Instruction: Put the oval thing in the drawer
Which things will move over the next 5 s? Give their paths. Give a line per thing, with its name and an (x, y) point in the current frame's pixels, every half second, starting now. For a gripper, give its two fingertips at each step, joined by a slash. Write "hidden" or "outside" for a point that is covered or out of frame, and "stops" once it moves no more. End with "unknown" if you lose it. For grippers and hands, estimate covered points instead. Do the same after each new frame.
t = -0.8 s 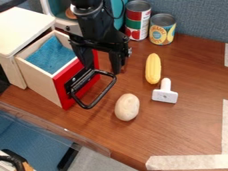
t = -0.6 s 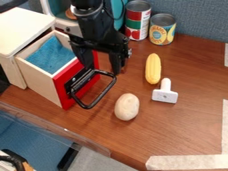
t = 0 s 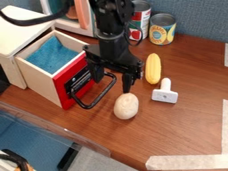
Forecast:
beige oval potato: (126, 106) (126, 106) (125, 106) (124, 106) (115, 99) (91, 79) (68, 58) (50, 43) (55, 50) (59, 56) (62, 60)
black robot gripper: (97, 82)/(126, 93) (105, 92)/(132, 103) (109, 100)/(136, 111) (110, 105)/(135, 117) (102, 101)/(126, 110) (79, 83)/(104, 87) (57, 66)/(83, 65) (39, 52)/(67, 47) (44, 52)/(72, 48) (49, 52)/(77, 50) (51, 52)/(80, 51)

